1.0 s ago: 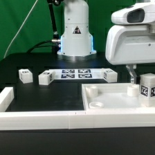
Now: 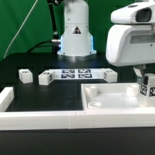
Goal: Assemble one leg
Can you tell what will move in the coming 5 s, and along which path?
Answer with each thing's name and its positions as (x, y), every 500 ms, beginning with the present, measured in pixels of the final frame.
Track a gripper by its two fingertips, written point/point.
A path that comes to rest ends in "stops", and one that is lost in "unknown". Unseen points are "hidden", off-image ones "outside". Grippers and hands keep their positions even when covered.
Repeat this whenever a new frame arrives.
white table leg with tags: (148, 90) (150, 90) (149, 90) (149, 90) (149, 90) (149, 90) (149, 90) (148, 90) (147, 90) (142, 90) (136, 89)
white square tabletop: (119, 101) (120, 100) (120, 101) (120, 101) (120, 101) (120, 101) (120, 100) (119, 100) (118, 100) (114, 98) (110, 97)
gripper: (146, 83)/outside (145, 83)/outside (144, 82)/outside (145, 81)/outside (136, 81)/outside (136, 83)/outside (138, 85)/outside (139, 86)/outside (144, 85)/outside (141, 84)/outside (135, 83)/(149, 85)

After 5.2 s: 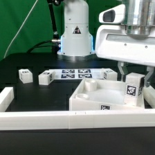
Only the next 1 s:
gripper: (130, 82)/(143, 85) (123, 81)/(145, 87) (121, 81)/(148, 87)

